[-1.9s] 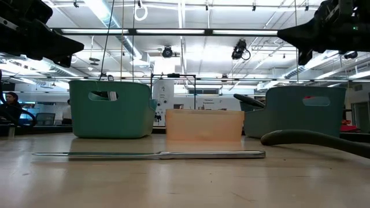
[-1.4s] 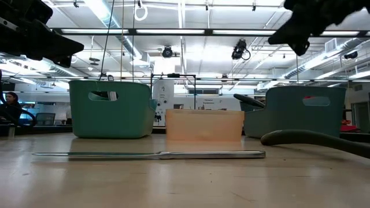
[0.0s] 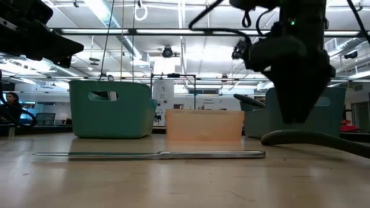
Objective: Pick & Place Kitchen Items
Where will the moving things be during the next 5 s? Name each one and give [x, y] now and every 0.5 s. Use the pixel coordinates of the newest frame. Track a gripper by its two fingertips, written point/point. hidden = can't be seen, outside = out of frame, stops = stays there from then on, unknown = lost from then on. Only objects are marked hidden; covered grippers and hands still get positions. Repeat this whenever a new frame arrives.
black serving spoon: [331, 142] [329, 141] [321, 128] [319, 68] [321, 34] [325, 46] [323, 50] [295, 39] [282, 66] [280, 80] [278, 93]
robot's right gripper: [287, 123]/[299, 123] [291, 148]/[303, 145] [296, 153]/[299, 152] [228, 48]/[230, 55] outside outside outside/[294, 4] outside [257, 33]/[260, 35] [249, 70]/[253, 70] [246, 86]/[250, 87]

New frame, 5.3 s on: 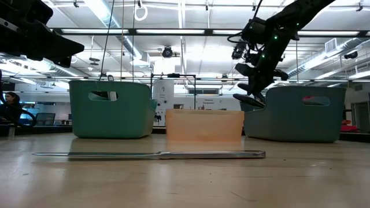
robot's left gripper: [83, 57]/[82, 56] [83, 57]/[82, 56] [82, 57]/[81, 56] [82, 57]/[81, 56] [83, 57]/[82, 56] [85, 57]/[84, 56] [95, 17]/[95, 17] [128, 39]/[128, 39] [73, 122]/[73, 122] [63, 142]/[63, 142] [60, 149]/[59, 149]
robot's right gripper: [248, 94]/[252, 95] [247, 96]/[254, 96] [248, 74]/[254, 75] outside [280, 9]/[280, 9] [280, 27]/[280, 28] [281, 40]/[281, 41] [281, 40]/[281, 40] [279, 52]/[278, 52] [271, 22]/[271, 22] [246, 35]/[239, 43]

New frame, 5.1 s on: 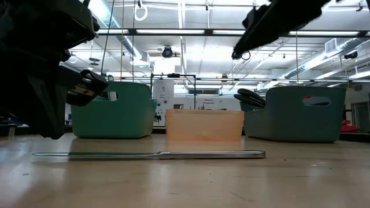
silver table knife: [151, 155] [151, 155] [151, 155] [154, 154] [159, 153] [165, 152] stops
robot's left gripper: [61, 147]/[60, 147] [64, 144]/[63, 144] [65, 143]/[65, 143] [66, 143]/[65, 143] [71, 142]/[67, 142] [91, 142]/[91, 142] [90, 152]/[89, 152] [80, 158]/[79, 158] [76, 161]/[76, 161] [77, 177]/[77, 177] [77, 178]/[77, 178]
robot's right gripper: [244, 43]/[234, 51] [239, 91]/[225, 96] [239, 129]/[225, 127] [245, 162]/[231, 153] [246, 164]/[241, 161] [249, 167]/[244, 163] [250, 168]/[244, 164] [245, 165]/[239, 161] [242, 163]/[237, 159] [245, 156]/[240, 153] [245, 156]/[238, 152]

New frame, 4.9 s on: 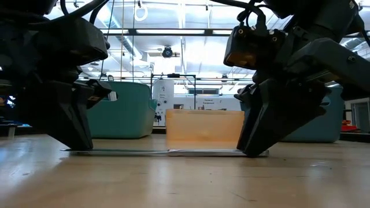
silver table knife: [167, 153] [167, 153] [167, 153] [170, 153] [176, 153] [177, 153] [176, 152] [177, 152] [179, 151] [194, 138] [231, 107]
robot's left gripper: [77, 178]/[76, 178] [89, 161]/[89, 161] [99, 147]/[99, 147] [88, 151]/[88, 151] [84, 175]/[84, 175] [80, 182]/[80, 182] [83, 180]/[81, 180] [96, 71]/[94, 71] [85, 3]/[85, 3] [81, 27]/[80, 27] [81, 31]/[80, 30]
robot's right gripper: [245, 156]/[238, 152] [245, 155]/[238, 152] [256, 160]/[245, 156] [260, 162]/[247, 157] [261, 162]/[248, 158] [275, 164]/[263, 159] [271, 163]/[264, 161] [269, 163]/[264, 161] [267, 162]/[262, 160] [257, 154]/[253, 152] [243, 124]/[240, 124]

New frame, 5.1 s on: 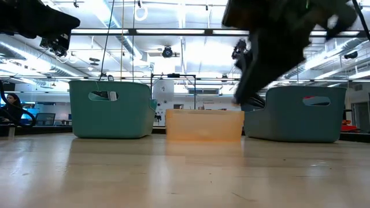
silver table knife: [238, 101] [232, 2] [250, 8] [255, 3] [236, 41] [211, 88] [200, 111] [198, 117] [197, 122] [193, 128] hidden
translucent orange bin: [205, 125] [205, 125] [205, 125] [205, 125] [205, 125] [205, 125] [204, 125] [202, 125] [201, 125] [198, 125] [197, 125]
robot's left gripper: [80, 30]/[79, 30] [79, 34]/[78, 33] [79, 34]/[78, 33] [79, 34]/[78, 33] [82, 35]/[81, 34] [82, 34]/[81, 34] [82, 34]/[81, 34] [82, 35]/[81, 34] [81, 36]/[80, 35] stops
robot's right gripper: [239, 106]/[235, 108] [237, 7]/[235, 14] [274, 27]/[272, 33] [278, 26]/[276, 32] [235, 26]/[237, 28] [219, 79]/[223, 81] [215, 113]/[219, 113] [214, 126]/[219, 126] [209, 125]/[213, 125] stops

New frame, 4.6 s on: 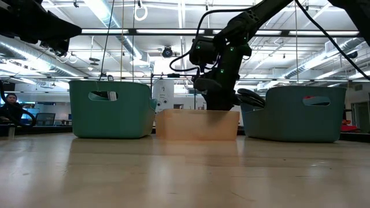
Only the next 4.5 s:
robot's right gripper: [208, 125]/[212, 126] [203, 117]/[208, 118] [205, 44]/[206, 44] [256, 43]/[256, 44] [305, 82]/[301, 84] [309, 97]/[305, 96] [306, 97]/[305, 98] [303, 97]/[301, 97] [287, 73]/[284, 75] [216, 81]/[214, 81]

